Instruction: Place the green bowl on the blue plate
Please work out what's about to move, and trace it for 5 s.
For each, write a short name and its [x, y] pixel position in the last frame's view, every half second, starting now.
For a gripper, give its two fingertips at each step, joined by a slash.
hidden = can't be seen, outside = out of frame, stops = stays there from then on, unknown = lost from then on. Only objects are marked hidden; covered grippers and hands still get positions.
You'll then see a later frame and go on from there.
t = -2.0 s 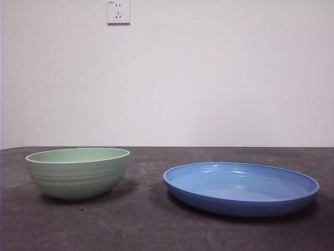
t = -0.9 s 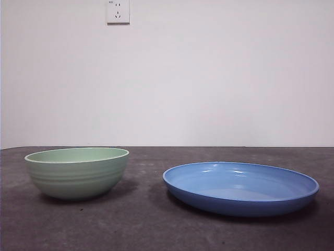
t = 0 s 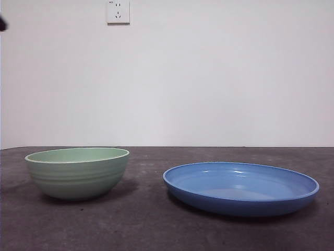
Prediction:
green bowl: [77, 173] [77, 173] [77, 173] [77, 173] [77, 173] [77, 173] [77, 173] [77, 173] [77, 171] [89, 149] [144, 117]
left gripper: [4, 29]/[7, 25] [62, 4]/[65, 1] [70, 1]/[72, 1] [61, 22]/[64, 19] [49, 45]/[63, 33] [22, 105]/[72, 72] [14, 157]/[69, 136] [25, 172]/[63, 159] [37, 170]/[47, 167] [49, 148]/[57, 146] [105, 116]/[111, 113]

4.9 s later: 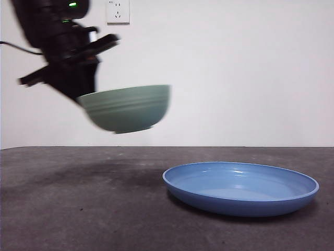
green bowl: [125, 109] [190, 136] [233, 157] [235, 166] [234, 172] stops
left gripper: [88, 109]/[94, 106] [148, 133]/[154, 131] [189, 151]/[195, 149] [192, 155]/[201, 154] [166, 125]/[198, 116] [108, 47]/[129, 40] outside outside outside outside outside
right gripper: outside outside outside outside outside outside outside outside outside [304, 56]/[333, 81] [292, 120]/[330, 148]

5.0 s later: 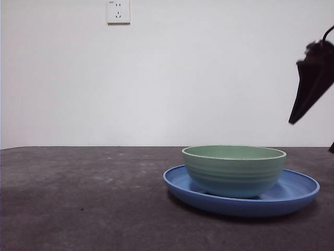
green bowl: [234, 172] [234, 172] [235, 170] [206, 146] [153, 148] [148, 167] [149, 169] stops
blue plate: [241, 189] [241, 189] [243, 188] [212, 163] [156, 168] [152, 184] stops
right gripper: [291, 123]/[330, 151] [284, 160]/[310, 176] [286, 178]/[297, 184] [258, 158]/[263, 161] [212, 164]/[217, 166] [201, 172]/[216, 177] [221, 92]/[253, 108] outside outside outside outside

